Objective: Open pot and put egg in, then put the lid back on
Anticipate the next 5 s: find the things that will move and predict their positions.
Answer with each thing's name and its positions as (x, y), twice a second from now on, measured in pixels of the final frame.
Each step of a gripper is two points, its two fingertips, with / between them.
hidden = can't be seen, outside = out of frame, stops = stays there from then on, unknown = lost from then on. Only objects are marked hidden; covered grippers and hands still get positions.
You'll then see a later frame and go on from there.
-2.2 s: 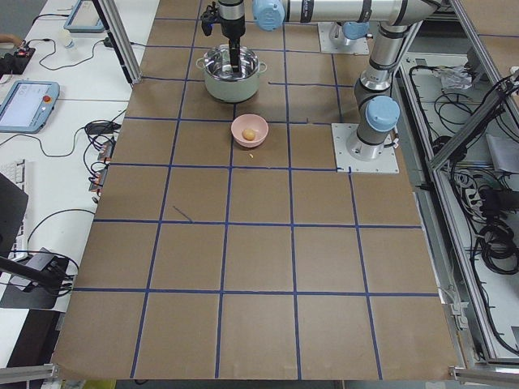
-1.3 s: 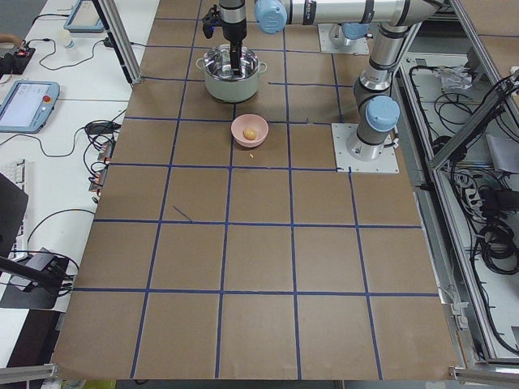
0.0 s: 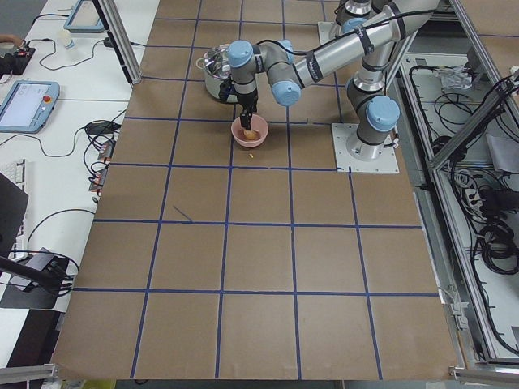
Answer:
robot's left gripper: (250, 131)/(255, 114) (251, 136)/(256, 119) (247, 137)/(252, 121) (243, 138)/(250, 122) (246, 140)/(254, 125) (245, 140)/(253, 126) (244, 140)/(252, 126) (244, 140)/(252, 126) (244, 141)/(253, 127) (244, 142)/(253, 129) (246, 141)/(251, 133)

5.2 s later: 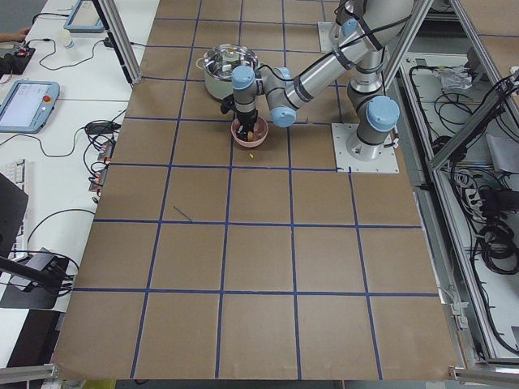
brown egg: (249, 135) (246, 134) (243, 133) (239, 121) (235, 106) (237, 92) (238, 77) stops
robot's left gripper: (246, 141)/(251, 133) (244, 140)/(249, 132) (240, 137)/(245, 130) (236, 131)/(241, 123) (231, 110)/(235, 102) (233, 84)/(236, 75) (236, 83)/(238, 75) stops
robot's right gripper: outside outside outside outside outside outside outside outside (239, 5)/outside (227, 42)/(229, 31) (226, 60)/(229, 49)

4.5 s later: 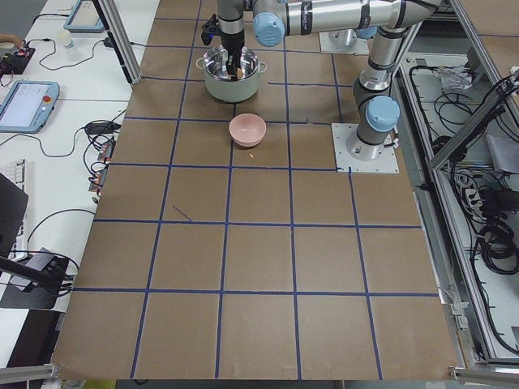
brown egg: (238, 73) (238, 73) (238, 73) (239, 73) (239, 73) (239, 74) (238, 71) (237, 67) (230, 64) (231, 68) (232, 73)
glass pot lid: (231, 62) (231, 62) (231, 62) (231, 62) (231, 62) (231, 62) (230, 46) (230, 28) (236, 11) stops
robot's left gripper: (235, 81)/(237, 72) (235, 81)/(238, 72) (235, 80)/(238, 72) (235, 80)/(237, 72) (236, 81)/(238, 72) (236, 81)/(238, 73) (235, 80)/(237, 72) (234, 75)/(236, 67) (226, 70)/(227, 62) (223, 71)/(226, 64) (229, 79)/(232, 73)
robot's right gripper: (227, 39)/(230, 28) (226, 60)/(229, 49) (229, 64)/(231, 52) (227, 57)/(230, 46) (229, 58)/(232, 47) (229, 58)/(231, 51) (227, 53)/(228, 47) (228, 23)/(230, 17) outside stops

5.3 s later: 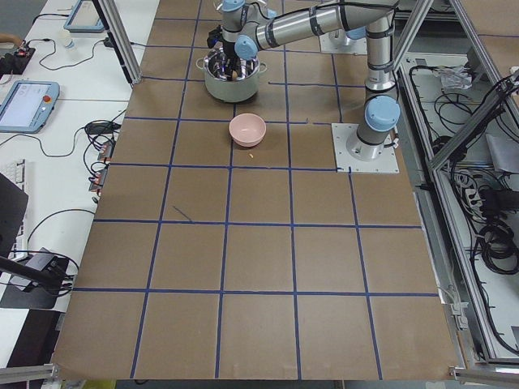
glass pot lid: (241, 13) (240, 15) (240, 18) (237, 26) (232, 42) (230, 54) (231, 58) stops
robot's left gripper: (230, 80)/(233, 74) (224, 74)/(228, 61) (229, 70)/(230, 54) (241, 63)/(240, 45) (243, 64)/(243, 47) stops
robot's right gripper: outside outside (239, 1)/outside (236, 19)/(236, 13) (231, 41)/(231, 35) (230, 51)/(230, 45) (232, 55)/(232, 48) (230, 55)/(230, 48) (231, 56)/(231, 48) (227, 50)/(228, 41) (224, 16)/(227, 7)

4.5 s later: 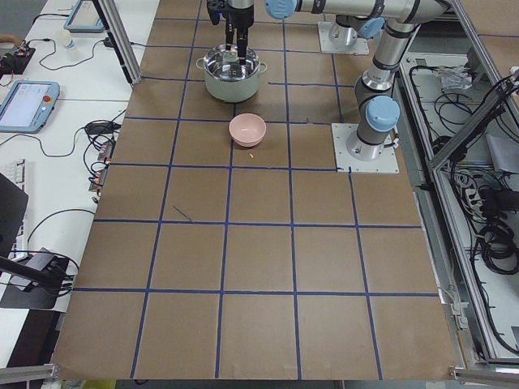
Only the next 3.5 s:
robot's right gripper: (228, 52)/(228, 43) (224, 20)/(227, 11) outside outside stops

